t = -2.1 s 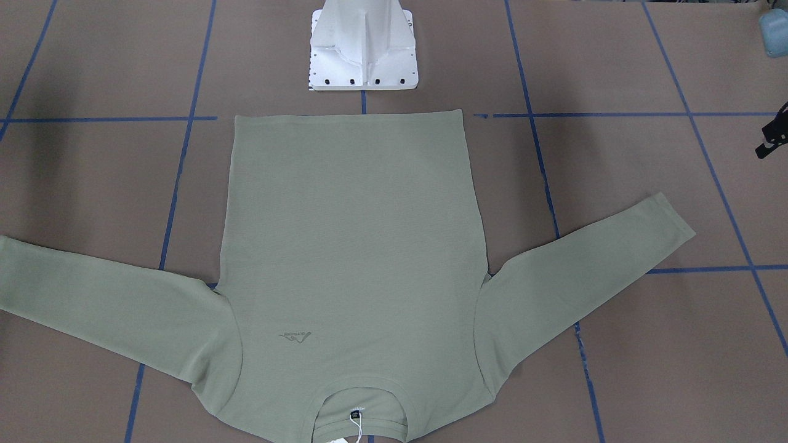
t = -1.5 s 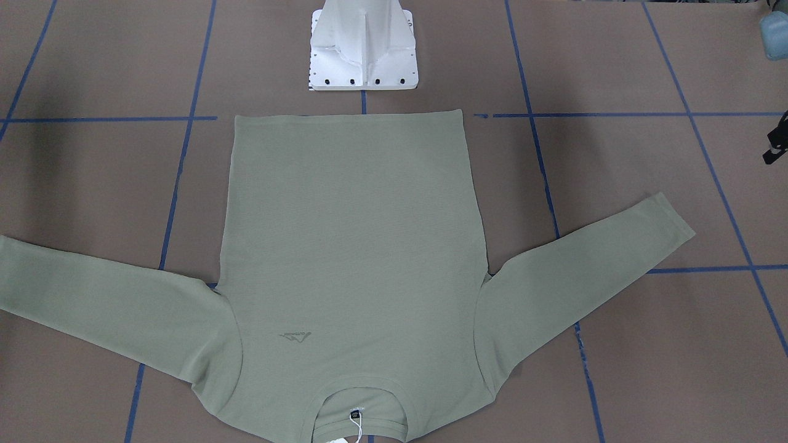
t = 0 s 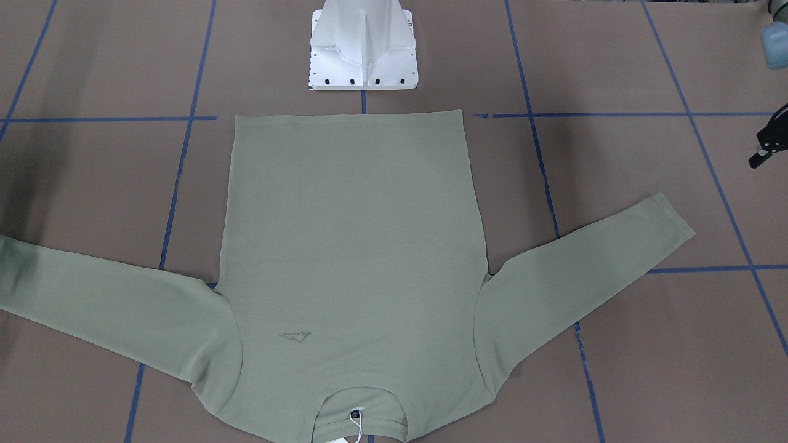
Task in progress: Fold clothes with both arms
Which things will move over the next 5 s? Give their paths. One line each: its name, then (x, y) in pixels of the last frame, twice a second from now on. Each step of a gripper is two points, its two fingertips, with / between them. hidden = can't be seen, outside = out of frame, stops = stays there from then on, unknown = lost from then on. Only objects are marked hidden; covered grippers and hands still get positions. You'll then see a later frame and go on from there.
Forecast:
green long-sleeve shirt: (345, 284) (345, 284) (345, 284) (345, 284) (351, 284) (362, 282) (380, 280) stops
robot's left gripper: outside/(752, 167) outside/(753, 171) outside/(753, 172) outside/(753, 172) outside/(752, 172) outside/(751, 169) outside/(749, 167) outside/(749, 169) (745, 200)/(703, 188) (726, 225)/(689, 220) (705, 227)/(672, 223)
robot's right gripper: outside outside outside outside (2, 294)/outside (165, 287)/(163, 286) (381, 285)/(379, 284) (449, 281)/(447, 280) (486, 274)/(459, 267) (466, 248)/(422, 240) (420, 233)/(380, 226)

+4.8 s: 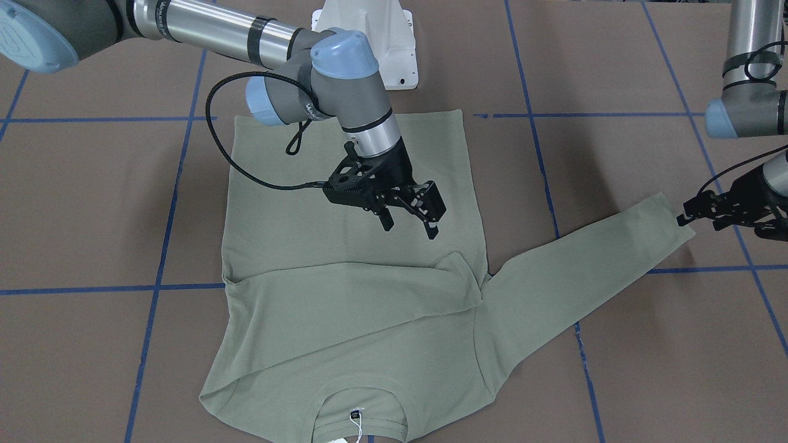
green long-sleeve shirt: (385, 279) (385, 279) (385, 279) (385, 279) (385, 279) (384, 279) (376, 280) (367, 280) (361, 281) (356, 281) (355, 281)
robot's left gripper: (713, 227)/(679, 223) (697, 226)/(667, 222) (692, 226)/(667, 223) (690, 226)/(670, 223) (688, 226)/(671, 224) (673, 226)/(673, 226) (634, 203)/(634, 203) (470, 184)/(470, 184) (289, 236)/(289, 236) (245, 265)/(245, 265) (258, 246)/(227, 245)
robot's right gripper: (434, 238)/(393, 230) (385, 221)/(346, 216) (337, 206)/(300, 203) (333, 206)/(296, 203) (333, 205)/(296, 202) (330, 207)/(293, 204) (280, 205)/(244, 201) (160, 188)/(122, 185) (106, 177)/(68, 174) (98, 176)/(60, 173) (118, 174)/(82, 170)

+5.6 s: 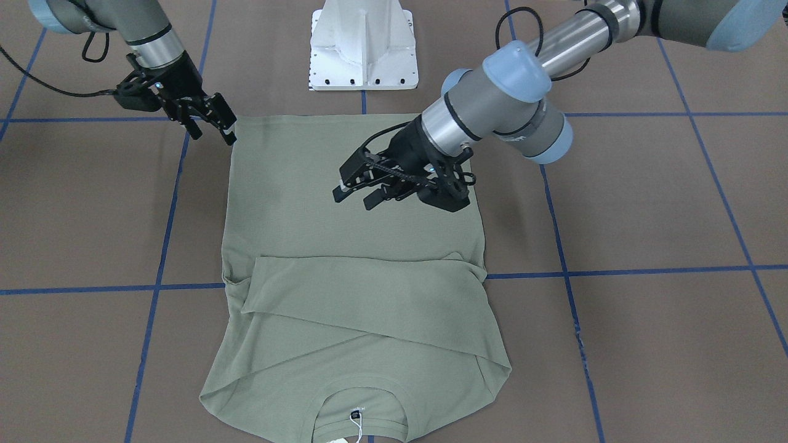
robot's left gripper: (364, 206)/(336, 198) (403, 192)/(377, 182) (405, 193)/(379, 183) (405, 193)/(379, 183) (405, 193)/(379, 183) (406, 193)/(379, 189) (416, 146)/(388, 147) (442, 123)/(416, 126) (459, 120)/(435, 127) (469, 118)/(446, 125) (467, 115)/(447, 122)
robot's right gripper: (232, 144)/(200, 139) (255, 123)/(225, 117) (252, 124)/(225, 116) (250, 124)/(230, 118) (241, 123)/(239, 122) (242, 119)/(242, 119) (243, 117)/(243, 117) (245, 113)/(245, 113) stops

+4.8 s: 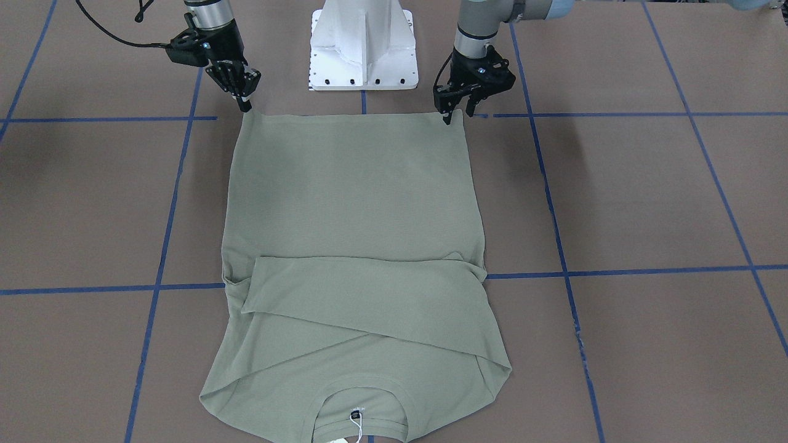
green long-sleeve shirt: (355, 281) (355, 281) (355, 281) (355, 281) (355, 280) (356, 265) (358, 244) (359, 249) (361, 265) (363, 280) (362, 290)
robot's left gripper: (468, 116)/(447, 123) (466, 114)/(447, 120) (465, 111)/(447, 117) (462, 113)/(451, 117) (453, 106)/(452, 106) (450, 70)/(449, 70) (435, 40)/(434, 41) (440, 66)/(439, 66) (444, 133)/(443, 133) (462, 194)/(461, 194) (506, 266)/(505, 266)
robot's right gripper: (248, 111)/(247, 111) (248, 111)/(247, 111) (248, 111)/(247, 111) (248, 111)/(247, 111) (249, 108)/(249, 108) (259, 75)/(258, 75) (251, 60)/(251, 60) (237, 88)/(237, 88) (226, 165)/(226, 165) (212, 233)/(211, 233) (192, 288)/(191, 288)

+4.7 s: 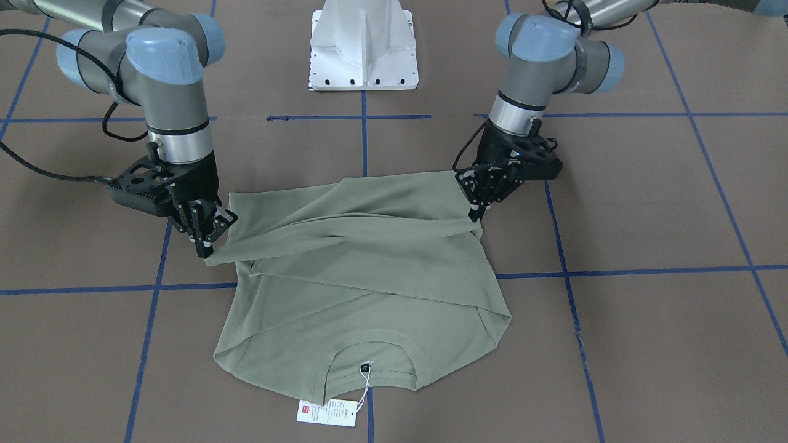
robot's left gripper: (474, 220)/(474, 220) (513, 279)/(512, 279) (507, 309)/(506, 309) (513, 317)/(512, 317) (519, 320)/(518, 320) (522, 321)/(521, 321) (530, 320)/(514, 321) stops
robot's right gripper: (207, 254)/(206, 254) (191, 299)/(191, 299) (205, 322)/(204, 322) (214, 341)/(214, 341) (213, 346)/(212, 346) (213, 347)/(213, 347) (216, 350)/(209, 346) (234, 314)/(211, 303) (240, 257)/(220, 243) (246, 243)/(230, 229) (240, 237)/(224, 224)

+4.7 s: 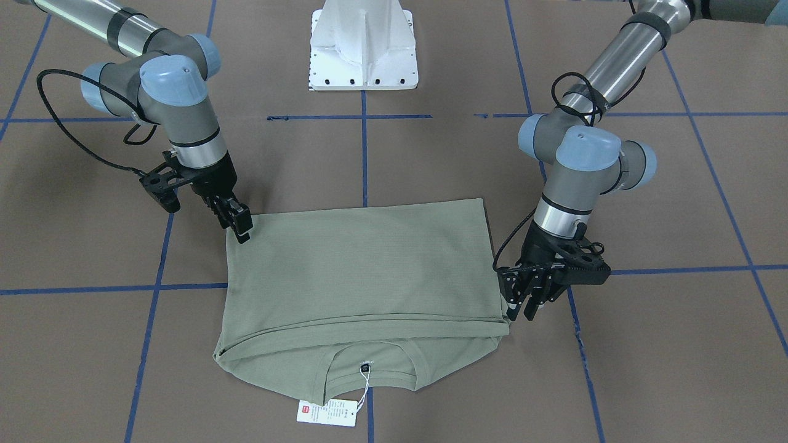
green long-sleeve shirt: (361, 297) (361, 297) (361, 297) (346, 274) (327, 245) (309, 216) (293, 175) stops
robot's left gripper: (526, 318)/(510, 318) (524, 318)/(508, 318) (524, 318)/(507, 318) (522, 318)/(506, 318) (510, 301)/(492, 299) (492, 233)/(474, 229) (462, 192)/(440, 187) (444, 172)/(423, 171) (438, 169)/(418, 171) (435, 170)/(419, 171) (432, 176)/(427, 177)
robot's right gripper: (245, 241)/(229, 227) (239, 236)/(223, 222) (242, 233)/(225, 219) (231, 225)/(230, 224) (226, 172)/(226, 172) (235, 82)/(235, 82) (240, 33)/(238, 32) (253, 64)/(224, 50) (258, 94)/(227, 78) (257, 102)/(227, 85) (258, 104)/(228, 87)

